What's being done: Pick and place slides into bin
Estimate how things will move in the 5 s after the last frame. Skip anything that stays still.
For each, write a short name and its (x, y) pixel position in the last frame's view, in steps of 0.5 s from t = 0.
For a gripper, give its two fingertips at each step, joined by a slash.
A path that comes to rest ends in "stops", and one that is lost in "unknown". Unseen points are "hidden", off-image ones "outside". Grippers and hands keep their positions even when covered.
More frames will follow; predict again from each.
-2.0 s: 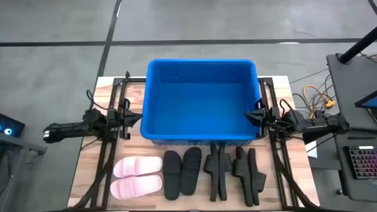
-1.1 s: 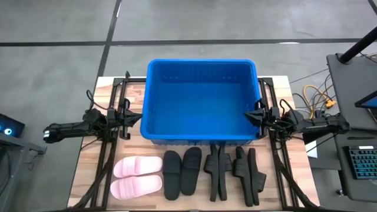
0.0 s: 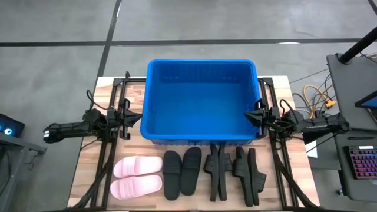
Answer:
robot's left gripper: (144, 116)/(144, 116) (144, 116)/(144, 116) (144, 116)/(144, 116) (142, 113)/(142, 113) (134, 101)/(134, 104) (122, 84)/(120, 92) (131, 79)/(130, 86) (140, 83)/(137, 90) (141, 84)/(138, 91) (144, 85)/(142, 92) (145, 86)/(143, 93)
robot's right gripper: (244, 113)/(244, 113) (244, 113)/(244, 113) (244, 112)/(244, 112) (257, 103)/(257, 103) (265, 99)/(263, 97) (272, 98)/(269, 90) (250, 113)/(247, 107) (243, 146)/(241, 141) (253, 183)/(254, 177) (260, 195)/(263, 190) (258, 190)/(261, 184)

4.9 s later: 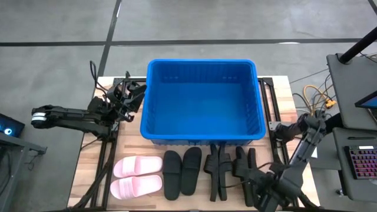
black slide sandal: (255, 177) (255, 177) (255, 177) (255, 177) (255, 177) (255, 176) (256, 176) (257, 176) (258, 178) (265, 181) (272, 185)
robot's right gripper: (262, 190)/(265, 185) (257, 195)/(260, 189) (264, 200)/(266, 194) (259, 196)/(262, 188) (260, 199)/(266, 187) (261, 192)/(267, 184) (264, 188)/(268, 184) (269, 188)/(269, 188) (271, 189)/(271, 189) (276, 190)/(276, 190) (287, 189)/(287, 189)

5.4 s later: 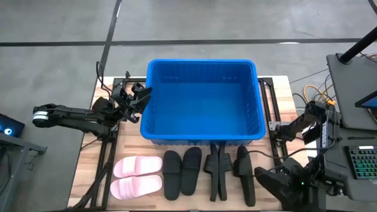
black slide sandal: (278, 188) (285, 188) (260, 161) (241, 133) (237, 129) (236, 131) (236, 136) (230, 142) (225, 147) stops
robot's left gripper: (151, 88)/(150, 95) (151, 88)/(149, 95) (151, 88)/(149, 95) (156, 103)/(150, 110) (184, 105)/(180, 115) (200, 110)/(195, 121) (199, 104)/(194, 119) (202, 104)/(197, 119) (217, 116)/(209, 129) (228, 124)/(219, 136) (235, 121)/(227, 134)
robot's right gripper: (295, 187)/(296, 187) (302, 185)/(302, 185) (275, 163)/(275, 163) (260, 129)/(260, 129) (257, 128)/(257, 128) (257, 128)/(257, 127) (256, 131)/(256, 131) (250, 139)/(249, 138) (241, 134)/(241, 134) stops

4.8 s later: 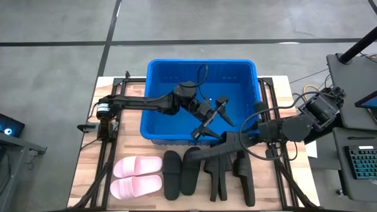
black slide sandal: (224, 146) (224, 143) (221, 134) (213, 118) (190, 99) (177, 98) (172, 96) (171, 98) (168, 99) stops
robot's left gripper: (233, 126)/(223, 138) (234, 123)/(229, 132) (231, 123)/(231, 123) (222, 106)/(222, 106) (189, 79)/(189, 79) (180, 87)/(180, 87) (176, 83)/(176, 83) (176, 87)/(176, 87) (173, 89)/(173, 89) (172, 86)/(171, 91) (170, 83)/(170, 94)
robot's right gripper: (241, 134)/(241, 134) (240, 133)/(240, 133) (239, 126)/(239, 124) (246, 116)/(247, 107) (256, 101)/(258, 94) stops

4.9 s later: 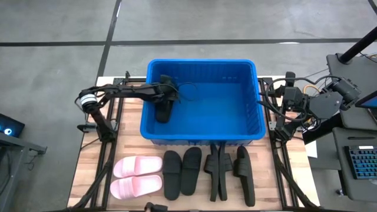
black slide sandal: (245, 175) (245, 175) (245, 175) (245, 175) (245, 175) (245, 175) (245, 175) (245, 175) (246, 174) (247, 172) (237, 149)
robot's left gripper: (169, 85)/(168, 95) (176, 77)/(181, 89) (185, 82)/(189, 92) (186, 88)/(188, 99) stops
robot's right gripper: (257, 101)/(259, 95) (257, 101)/(258, 95) (247, 108)/(249, 101) (234, 148)/(233, 136) (244, 173)/(244, 163) (240, 181)/(240, 171) (239, 180)/(239, 171) (241, 176)/(240, 168) (242, 170)/(242, 169) (250, 175)/(250, 174) (252, 167)/(253, 167)

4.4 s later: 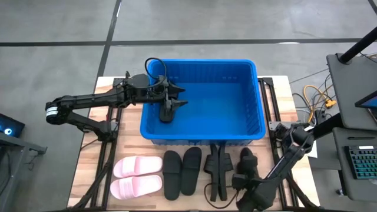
black slide sandal: (249, 177) (239, 154) (230, 131) (224, 114) (223, 107) (221, 102) (220, 102) (210, 100) (190, 97) (175, 97) (171, 97)
robot's left gripper: (184, 89)/(187, 100) (185, 89)/(187, 100) (187, 97)/(185, 110) (181, 81)/(187, 97) (202, 88)/(206, 103) (211, 81)/(216, 95) (212, 84)/(214, 89) (209, 84)/(209, 84) (189, 84)/(189, 84) (175, 85)/(175, 85) (169, 85)/(169, 85)
robot's right gripper: (246, 173)/(246, 172) (255, 173)/(255, 173) (242, 125)/(242, 125) (232, 88)/(232, 88) (227, 86)/(227, 86) (227, 87)/(227, 87) (223, 92)/(223, 92) (223, 94)/(226, 92) (237, 87)/(242, 81) (242, 88)/(247, 83) (241, 89)/(246, 83)

